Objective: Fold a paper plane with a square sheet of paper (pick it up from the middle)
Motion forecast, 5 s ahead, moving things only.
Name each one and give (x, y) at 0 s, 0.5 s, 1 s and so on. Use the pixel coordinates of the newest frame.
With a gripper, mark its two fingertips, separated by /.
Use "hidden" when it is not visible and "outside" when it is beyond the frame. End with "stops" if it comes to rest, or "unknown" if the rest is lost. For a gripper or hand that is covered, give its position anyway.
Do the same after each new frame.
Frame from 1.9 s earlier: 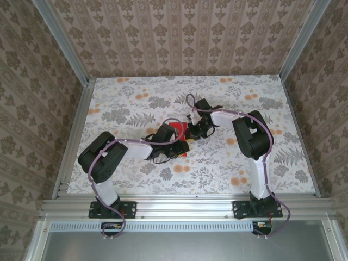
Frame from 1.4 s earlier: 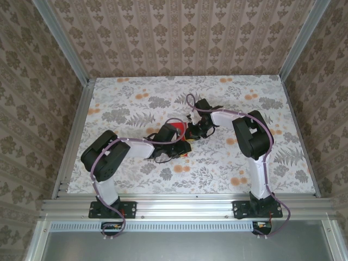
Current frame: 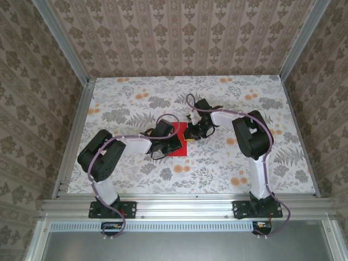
robot's left gripper: (179, 147)/(180, 146) (179, 147)/(180, 146) (180, 147)/(180, 146) (180, 147)/(180, 146) (179, 146)/(180, 145) (174, 140)/(175, 139) (169, 132)/(170, 131) (181, 146)/(182, 146) (178, 144)/(178, 144) (170, 138)/(170, 138) (173, 137)/(173, 137)
robot's right gripper: (185, 140)/(186, 140) (190, 137)/(193, 138) (185, 151)/(185, 151) (185, 153)/(185, 153) (186, 154)/(186, 154) (186, 154)/(186, 154) (186, 154)/(186, 154) (186, 154)/(186, 154) (187, 154)/(187, 154) (187, 154)/(187, 154) (186, 148)/(187, 148)

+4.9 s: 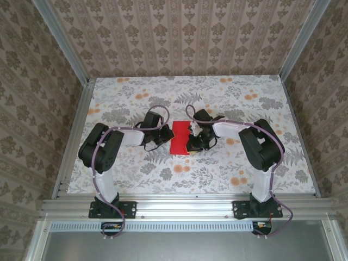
red paper sheet: (181, 138) (181, 138) (181, 138) (181, 138) (181, 138) (181, 138) (181, 138) (176, 133) (169, 127) (146, 129) (153, 130)
robot's left gripper: (172, 137)/(173, 137) (173, 137)/(173, 137) (173, 137)/(173, 137) (173, 137)/(175, 135) (167, 133)/(175, 127) (171, 143)/(177, 138) (175, 144)/(180, 140) (179, 142)/(182, 140) (178, 140)/(178, 140) (152, 127)/(153, 127) (158, 134)/(158, 134)
robot's right gripper: (188, 151)/(188, 152) (181, 147)/(182, 147) (186, 153)/(187, 154) (193, 153)/(195, 153) (186, 138)/(190, 138) (186, 140)/(189, 140) (188, 139)/(190, 140) (188, 139)/(189, 139) (191, 127)/(198, 130) (203, 129)/(214, 134) (215, 124)/(227, 131)

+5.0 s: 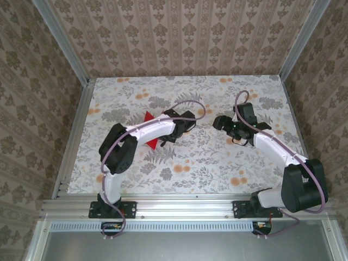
red paper sheet: (153, 130) (170, 133) (172, 134) (173, 136) (175, 136) (175, 137) (176, 141) (177, 143) (176, 140) stops
robot's left gripper: (158, 134)/(158, 134) (171, 141)/(173, 141) (182, 138)/(190, 141) (169, 128)/(181, 126) (164, 132)/(171, 129) (166, 134)/(172, 131) (166, 144)/(170, 142) (170, 143)/(171, 142) (171, 143)/(173, 142) (172, 142)/(173, 141) (169, 138)/(171, 137)
robot's right gripper: (215, 124)/(227, 131) (218, 124)/(230, 131) (222, 123)/(233, 131) (206, 131)/(216, 138) (183, 147)/(192, 153) (183, 147)/(183, 147) (187, 151)/(187, 151) (188, 152)/(188, 152) (183, 147)/(183, 147) (179, 143)/(179, 143) (179, 143)/(179, 143)

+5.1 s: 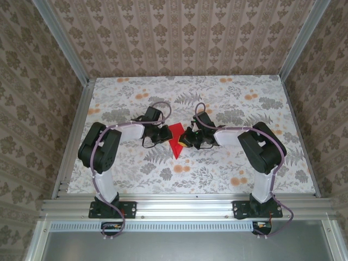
robot's left gripper: (169, 139)/(171, 138) (170, 139)/(171, 138) (171, 139)/(172, 138) (171, 139)/(172, 139) (171, 139)/(172, 139) (171, 139)/(172, 139) (170, 138)/(171, 138) (171, 141)/(172, 141) stops

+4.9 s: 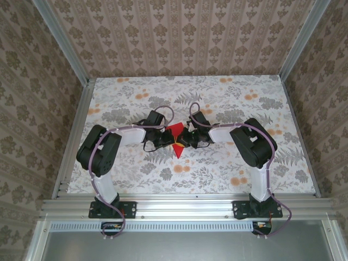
robot's right gripper: (177, 143)/(177, 143) (176, 143)/(176, 143) (176, 150)/(176, 150) (176, 153)/(176, 153) (176, 154)/(176, 154) (176, 160)/(176, 160) (175, 154)/(175, 154) (176, 157)/(177, 157) (179, 144)/(179, 144) (182, 148)/(182, 148) (182, 148)/(183, 148)

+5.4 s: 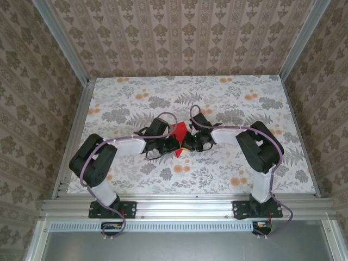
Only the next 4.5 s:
robot's left gripper: (179, 148)/(179, 148) (179, 151)/(179, 151) (179, 152)/(179, 152) (179, 152)/(179, 152) (179, 152)/(179, 152) (179, 153)/(179, 153) (179, 153)/(179, 153) (179, 153)/(180, 153) (179, 154)/(180, 154) (178, 157)/(178, 157)
robot's right gripper: (182, 148)/(182, 148) (183, 147)/(183, 147) (182, 144)/(182, 144) (184, 143)/(184, 143) (193, 134)/(193, 134) (185, 135)/(185, 135) (191, 140)/(191, 140) (187, 135)/(187, 135) (186, 142)/(186, 142) (186, 142)/(186, 142)

